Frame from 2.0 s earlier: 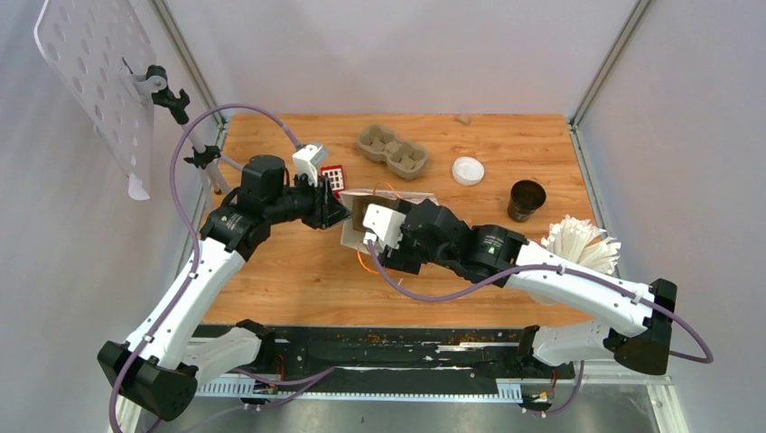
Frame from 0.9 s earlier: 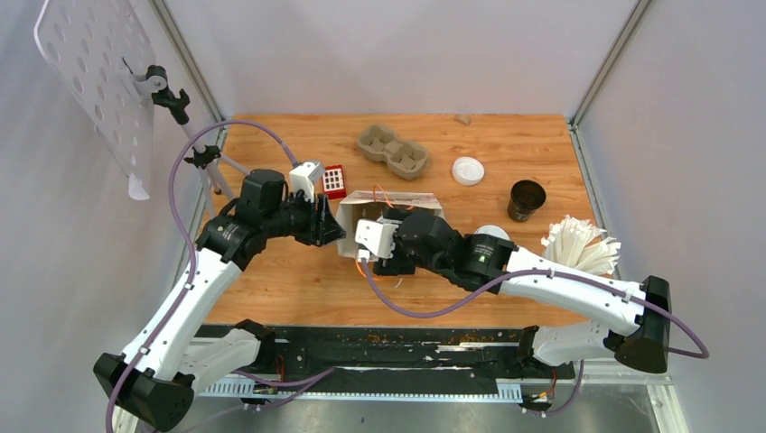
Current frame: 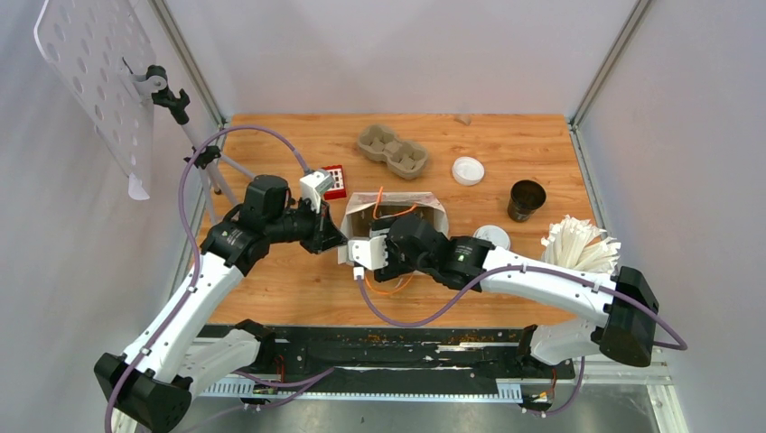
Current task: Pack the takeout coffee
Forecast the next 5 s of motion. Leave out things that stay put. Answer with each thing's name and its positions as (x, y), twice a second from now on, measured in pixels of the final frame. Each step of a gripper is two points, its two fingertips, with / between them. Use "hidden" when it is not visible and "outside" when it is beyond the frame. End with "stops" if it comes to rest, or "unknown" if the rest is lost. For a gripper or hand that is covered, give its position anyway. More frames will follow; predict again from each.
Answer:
coffee cup with white lid: (389, 232) (396, 236) (402, 232) (406, 229) (405, 230) (405, 230) (402, 229) (401, 228) (401, 224) (404, 220) (405, 219)
robot's left gripper: (346, 240)/(346, 240) (347, 241)/(347, 241) (348, 241)/(348, 241) (349, 240)/(350, 241) (341, 246)/(351, 250) (337, 250)/(351, 255) (335, 251)/(353, 257) (336, 248)/(352, 251) (346, 250)/(346, 250) stops
robot's right gripper: (390, 251)/(389, 222) (400, 256)/(398, 229) (401, 240)/(401, 213) (408, 239)/(407, 212) (403, 245)/(402, 218) (399, 248)/(397, 221) (395, 246)/(393, 219) (394, 242)/(393, 216) (401, 240)/(400, 213) (410, 235)/(409, 209) (408, 231)/(406, 205)

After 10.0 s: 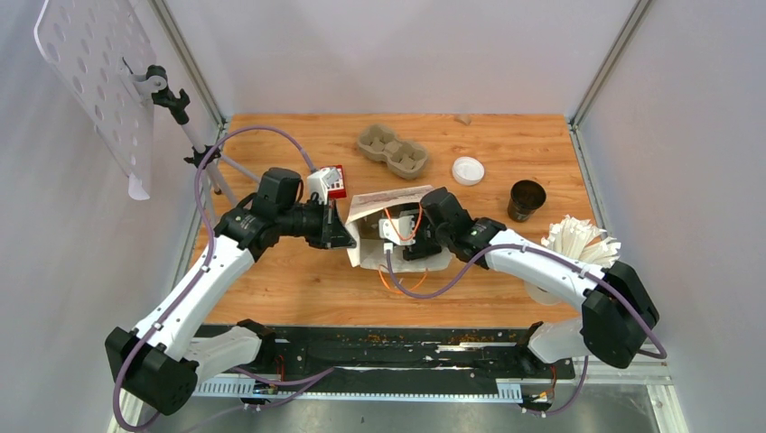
robot's right gripper: (418, 236)/(417, 207) (420, 248)/(418, 216) (420, 248)/(418, 216) (419, 245)/(417, 215) (416, 238)/(416, 223) (409, 232)/(409, 231) (404, 220)/(404, 220) (407, 214)/(407, 214) stops

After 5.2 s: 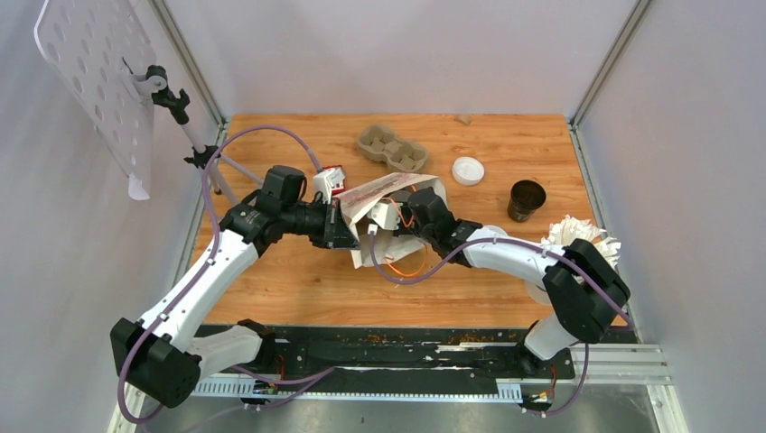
robot's right gripper: (405, 206)/(405, 206) (401, 203)/(401, 203) (403, 203)/(403, 203) (416, 215)/(416, 215) (419, 232)/(420, 226) (413, 239)/(420, 220) (437, 187)/(456, 170) (467, 215)/(501, 207) (476, 230)/(512, 231) (476, 232)/(509, 235) (476, 237)/(508, 239)

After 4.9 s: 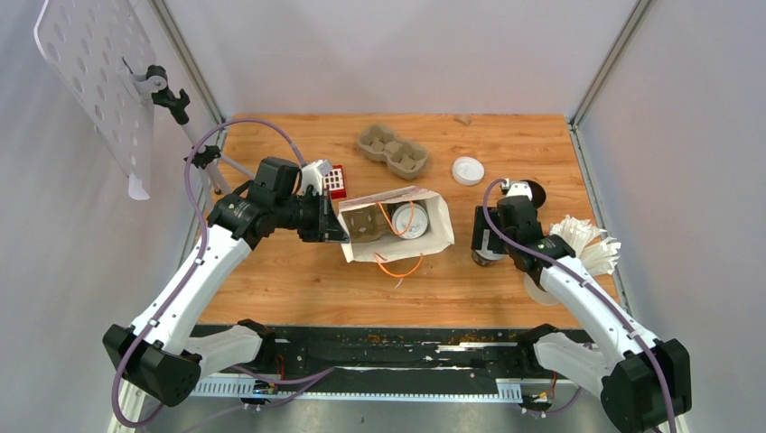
coffee cup with white lid: (490, 245) (490, 245) (492, 246) (493, 246) (494, 244) (495, 236) (484, 228) (476, 225) (422, 228) (394, 229) (391, 241)
robot's right gripper: (476, 237)/(508, 239) (478, 237)/(507, 239) (478, 237)/(511, 236) (480, 240)/(510, 238) (483, 239)/(513, 237) (484, 231)/(516, 228) (480, 224)/(512, 214) (475, 231)/(503, 212) (419, 245)/(438, 212) (390, 246)/(400, 211) (393, 258)/(397, 224)

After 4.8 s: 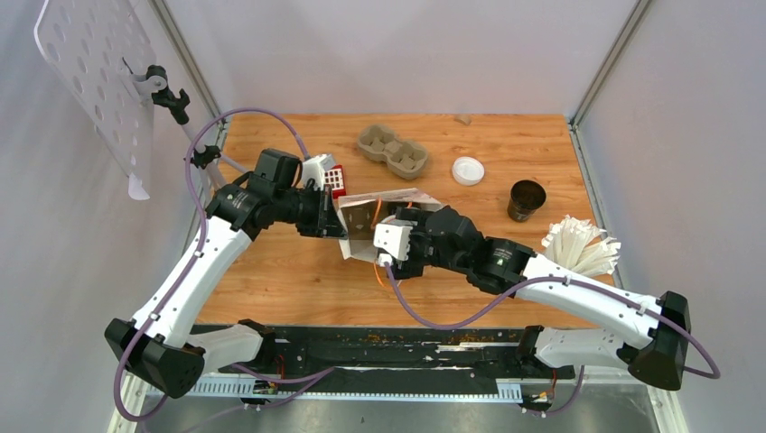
paper bag with orange handles: (390, 226) (385, 232) (376, 234) (372, 233) (372, 232) stops
coffee cup with white lid: (394, 234) (384, 255) (377, 251) (372, 246) (370, 244) (369, 243) (363, 235) (363, 227) stops
robot's left gripper: (347, 235)/(347, 235) (348, 232)/(349, 232) (326, 238)/(335, 239) (310, 241)/(327, 243) (316, 235)/(326, 237) (313, 237)/(328, 239) (328, 238)/(328, 238) (330, 243)/(330, 243) stops
robot's right gripper: (393, 255)/(398, 220) (387, 280)/(386, 245) (375, 276)/(375, 242) (371, 268)/(371, 236) (368, 266)/(368, 235) (368, 264)/(368, 233) (362, 255)/(363, 224) (364, 237)/(366, 208) (363, 240)/(362, 212) (356, 242)/(352, 215) (357, 232)/(353, 207)

